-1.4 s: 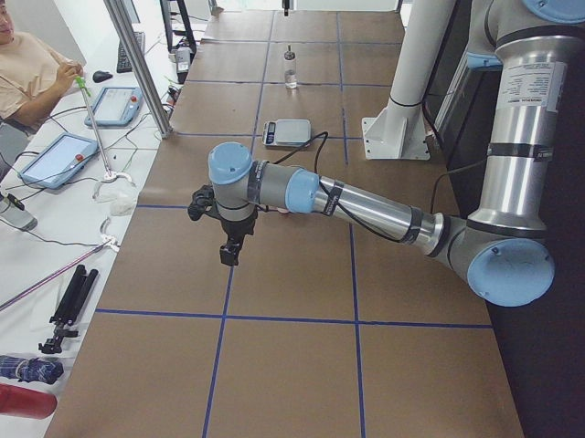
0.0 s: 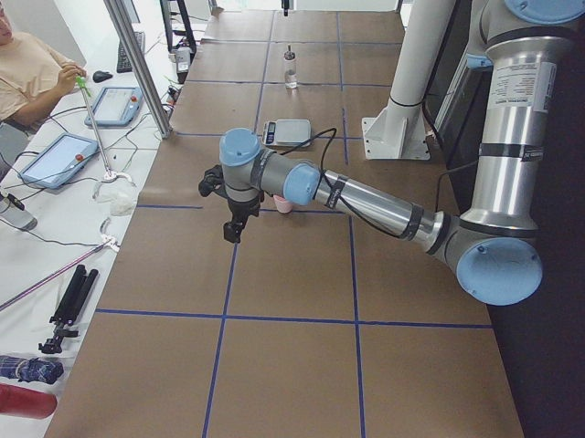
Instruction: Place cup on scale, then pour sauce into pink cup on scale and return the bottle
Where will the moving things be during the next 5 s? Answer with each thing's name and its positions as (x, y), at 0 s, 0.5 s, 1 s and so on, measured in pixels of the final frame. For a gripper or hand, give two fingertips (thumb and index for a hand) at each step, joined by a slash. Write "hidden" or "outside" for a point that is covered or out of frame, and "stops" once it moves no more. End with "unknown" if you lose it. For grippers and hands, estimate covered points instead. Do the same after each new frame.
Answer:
pink cup: (284, 201) (284, 201) (284, 201) (284, 200) (280, 183) (275, 166) (275, 145) (281, 121) (285, 121) (289, 120) (292, 120)
hand on the left: (79, 71)/(85, 74) (79, 71)/(85, 73) (79, 70)/(86, 71) (79, 69)/(86, 70) (73, 66)/(80, 67) (68, 62)/(74, 64) (63, 59)/(70, 62) (62, 60)/(69, 63) (62, 60)/(68, 65) stops
robot's left gripper: (241, 235)/(258, 211) (271, 209)/(282, 188) (281, 207)/(290, 188) (284, 209)/(292, 191) (284, 211)/(290, 197) (283, 199)/(284, 197) (275, 149)/(275, 149) (285, 123)/(285, 122) (288, 122)/(288, 121) (294, 123)/(294, 122) (295, 124)/(295, 122)
robot's right gripper: (288, 16)/(286, 9) (289, 16)/(286, 9) (290, 18)/(287, 12) (290, 18)/(288, 12) (290, 19)/(288, 12) (290, 19)/(288, 12) (290, 20)/(288, 15) (290, 28)/(286, 23) (290, 33)/(286, 28) stops

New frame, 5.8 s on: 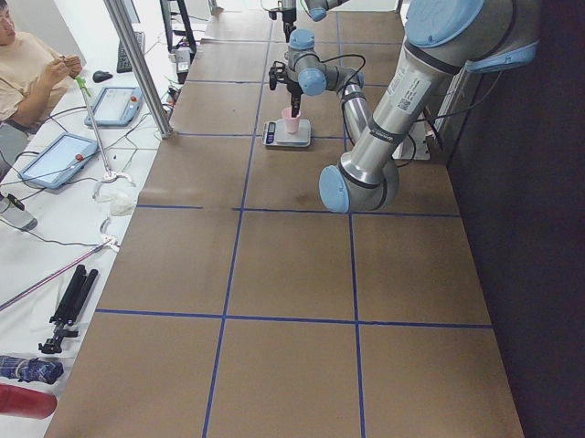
hand on the left: (64, 61)/(69, 68) (63, 62)/(68, 69) (61, 63)/(66, 69) (60, 61)/(64, 67) (58, 60)/(63, 65) (57, 59)/(62, 64) (58, 61)/(63, 67) (64, 68)/(70, 73) (70, 75)/(76, 79) stops
robot's left gripper: (295, 117)/(295, 107) (284, 114)/(284, 104) (278, 114)/(278, 104) (275, 116)/(275, 105) (268, 127)/(270, 114) (266, 132)/(269, 119) stops
robot's right gripper: (296, 50)/(291, 45) (305, 65)/(301, 60) (312, 75)/(311, 69) (309, 75)/(308, 67) (301, 69)/(301, 61) (301, 70)/(301, 61) (302, 74)/(302, 65) (300, 79)/(300, 70) (298, 80)/(298, 70) (294, 77)/(295, 67) (291, 77)/(291, 67)

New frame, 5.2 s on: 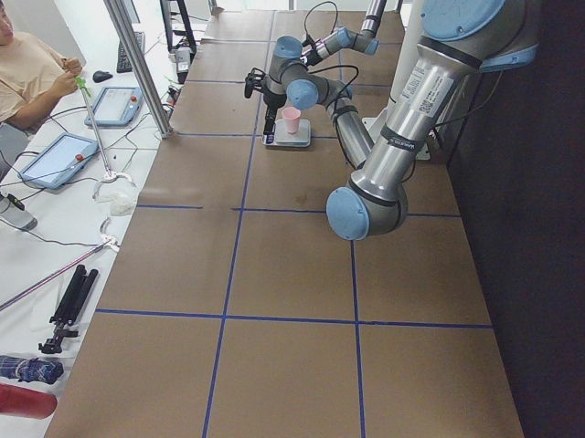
hand on the right: (75, 65)/(80, 72) (75, 64)/(80, 72) (75, 64)/(80, 71) (75, 63)/(80, 70) (75, 62)/(80, 70) (78, 62)/(83, 67) (84, 61)/(92, 63) (88, 62)/(96, 62) (89, 64)/(97, 64) (88, 61)/(94, 60) (86, 59)/(92, 56)
robot's right gripper: (290, 77)/(291, 68) (288, 77)/(289, 68) (287, 77)/(288, 68) (282, 79)/(283, 72) (280, 72)/(281, 65) (279, 71)/(279, 64) (279, 74)/(278, 66) (285, 82)/(283, 73) (286, 89)/(284, 77) (286, 93)/(283, 80) (284, 94)/(281, 79)

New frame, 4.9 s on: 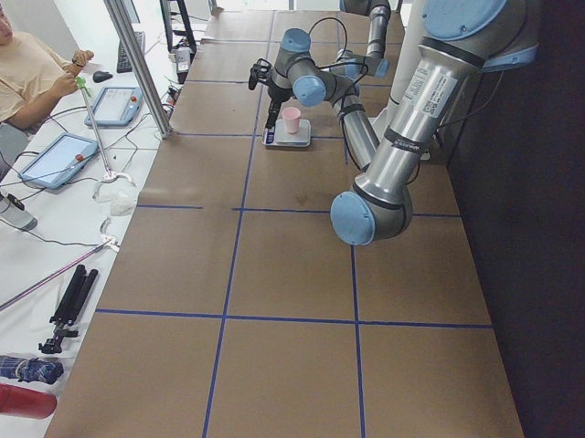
robot's right gripper: (284, 94)/(282, 80) (281, 91)/(278, 77) (280, 88)/(277, 75) (279, 85)/(277, 72) (279, 83)/(276, 72) (279, 81)/(276, 72) (279, 80)/(276, 71) (279, 79)/(276, 71) (279, 78)/(276, 70) (279, 74)/(276, 64) (279, 72)/(276, 62)

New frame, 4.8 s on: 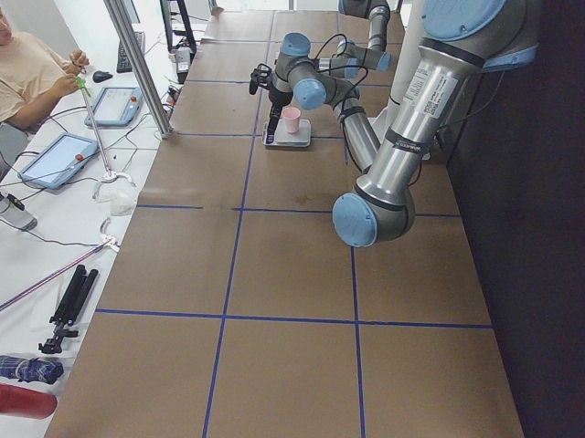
hand on the right: (81, 62)/(88, 66) (81, 62)/(88, 65) (80, 62)/(87, 64) (79, 62)/(86, 64) (78, 63)/(84, 66) (77, 64)/(82, 68) (76, 65)/(81, 70) (75, 66)/(80, 72) (75, 66)/(80, 72) (74, 65)/(75, 71) (72, 65)/(67, 69)
robot's right gripper: (279, 73)/(276, 63) (279, 71)/(276, 61) (280, 68)/(277, 58) (281, 70)/(278, 57) (283, 76)/(280, 62) (284, 81)/(282, 67) (286, 79)/(285, 69) (285, 73)/(286, 65) (285, 76)/(287, 69) stops

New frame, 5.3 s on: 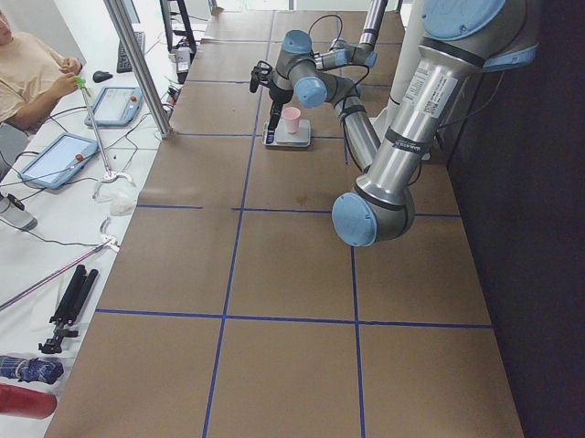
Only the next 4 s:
hand on the right: (70, 65)/(62, 68) (70, 65)/(61, 68) (69, 65)/(60, 67) (68, 64)/(59, 66) (67, 63)/(58, 65) (65, 62)/(54, 64) (60, 60)/(48, 62) (55, 59)/(42, 60) (68, 66)/(67, 70)
robot's left gripper: (271, 130)/(275, 111) (271, 130)/(275, 111) (271, 129)/(275, 111) (271, 130)/(275, 111) (271, 130)/(275, 111) (270, 130)/(274, 112) (263, 135)/(269, 117) (248, 151)/(259, 135) (219, 195)/(236, 177)
robot's right gripper: (281, 76)/(284, 70) (281, 77)/(284, 71) (282, 78)/(285, 69) (285, 79)/(289, 69) (293, 80)/(295, 70) (303, 72)/(304, 62) (308, 67)/(307, 58) (298, 58)/(297, 48) (283, 35)/(280, 26)

